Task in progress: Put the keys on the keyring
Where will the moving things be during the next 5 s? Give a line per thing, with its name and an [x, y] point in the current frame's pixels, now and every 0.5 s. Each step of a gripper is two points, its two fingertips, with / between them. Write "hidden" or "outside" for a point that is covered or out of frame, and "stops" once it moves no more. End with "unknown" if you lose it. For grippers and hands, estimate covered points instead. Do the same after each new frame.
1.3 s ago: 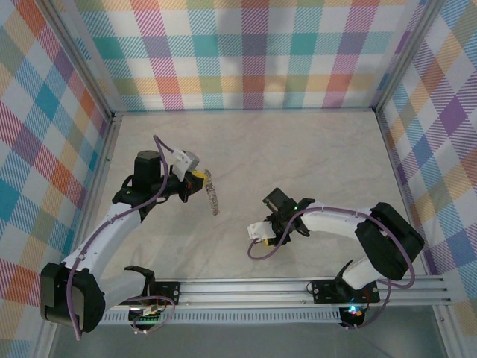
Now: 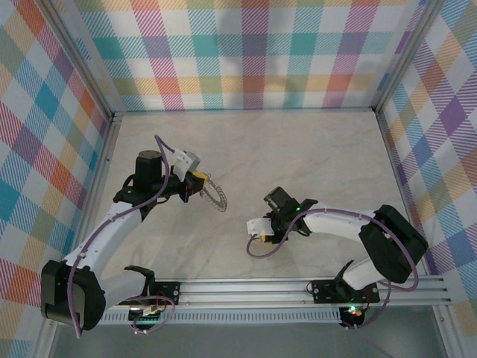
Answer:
large metal keyring with small loops: [213, 194] [213, 194] [213, 193] [212, 193] [213, 194] [215, 195] [221, 197] [231, 205] [235, 208] [234, 207] [233, 204]
key with red head: hidden hidden hidden hidden hidden [258, 238] [261, 230] [249, 205] [242, 199] [239, 199] [236, 198]
robot's left gripper: [207, 179]/[207, 179] [208, 179]/[208, 179] [208, 179]/[208, 179] [208, 179]/[208, 180] [208, 180]/[208, 180] [208, 181]/[209, 181] [216, 184]/[216, 184] [228, 193]/[228, 193] [232, 193]/[232, 193] stops
robot's right gripper: [263, 237]/[262, 232] [264, 242]/[262, 235] [263, 239]/[261, 228] [263, 241]/[262, 234] [264, 240]/[263, 234] [264, 238]/[264, 237] [259, 224]/[259, 223] [249, 195]/[249, 195] [240, 197]/[240, 196] [239, 195]/[239, 195] [237, 192]/[238, 192]

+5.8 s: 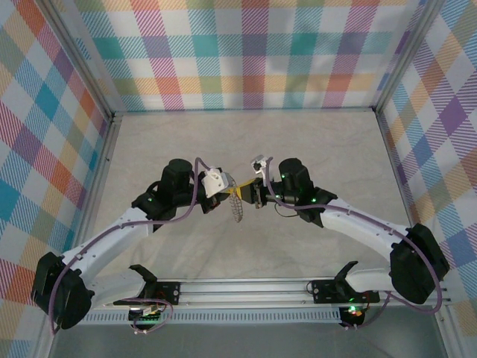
large metal keyring with small loops: [236, 199] [238, 201] [241, 203] [240, 199] [242, 204] [244, 202] [244, 202] [245, 200] [245, 203] [250, 211] [249, 213]
key with red head: [237, 193] [241, 192] [244, 195] [244, 192] [245, 194] [247, 195] [248, 195] [249, 194] [251, 196] [256, 201] [256, 203]
robot's left gripper: [233, 189]/[233, 189] [235, 187]/[235, 187] [238, 189]/[238, 189] [239, 190]/[239, 190] [241, 188]/[241, 188] [241, 186]/[241, 186] [242, 187]/[242, 187] [243, 188]/[243, 188] [247, 189]/[247, 189] [247, 187]/[247, 192] [247, 192]/[247, 198]
robot's right gripper: [237, 189]/[239, 188] [245, 184]/[250, 179] [245, 183]/[248, 173] [246, 188]/[248, 181] [245, 188]/[248, 182] [250, 192]/[254, 182] [248, 188]/[249, 182] [248, 190]/[249, 186] [249, 191]/[249, 189] [254, 195]/[254, 195] [257, 199]/[257, 199]

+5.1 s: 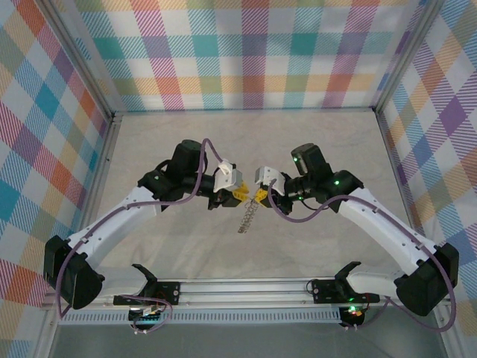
robot's right gripper: [256, 199]/[256, 199] [255, 197]/[255, 196] [254, 197]/[254, 196] [254, 197]/[254, 197] [254, 199]/[254, 199] [254, 199]/[254, 199] [254, 199]/[254, 199] [254, 199]/[254, 199] [259, 205]/[260, 195] [262, 203]/[263, 197] [264, 200]/[266, 192]

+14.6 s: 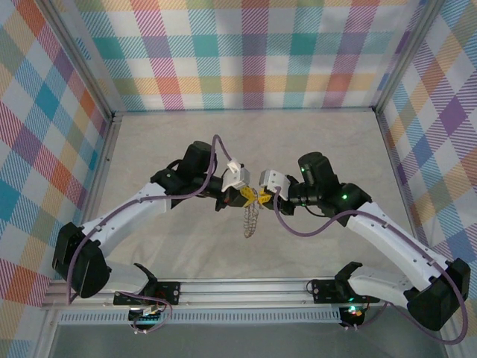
large metal keyring with small loops: [251, 213] [254, 210] [256, 209] [253, 204] [253, 203] [255, 204] [256, 204] [251, 204] [253, 209] [256, 216] [257, 216]
key with red head: [260, 204] [261, 201] [260, 200] [258, 197] [260, 195] [260, 196] [260, 195] [260, 197] [266, 204] [268, 208] [267, 209]
robot's left gripper: [254, 200]/[254, 200] [256, 196]/[256, 196] [255, 194]/[255, 194] [257, 187]/[257, 187] [258, 186]/[258, 186] [259, 187]/[259, 188] [259, 188]/[259, 188] [259, 188]/[259, 188] [253, 195]/[254, 198] [255, 197]/[255, 201] [259, 200]/[259, 204]
robot's right gripper: [260, 199]/[261, 194] [260, 196]/[260, 194] [260, 195]/[260, 195] [257, 202]/[257, 197] [260, 201]/[261, 194] [261, 196]/[263, 188] [260, 193]/[260, 189] [259, 192]/[259, 192] [262, 198]/[262, 198] [264, 203]/[264, 203] [263, 202]/[263, 202]

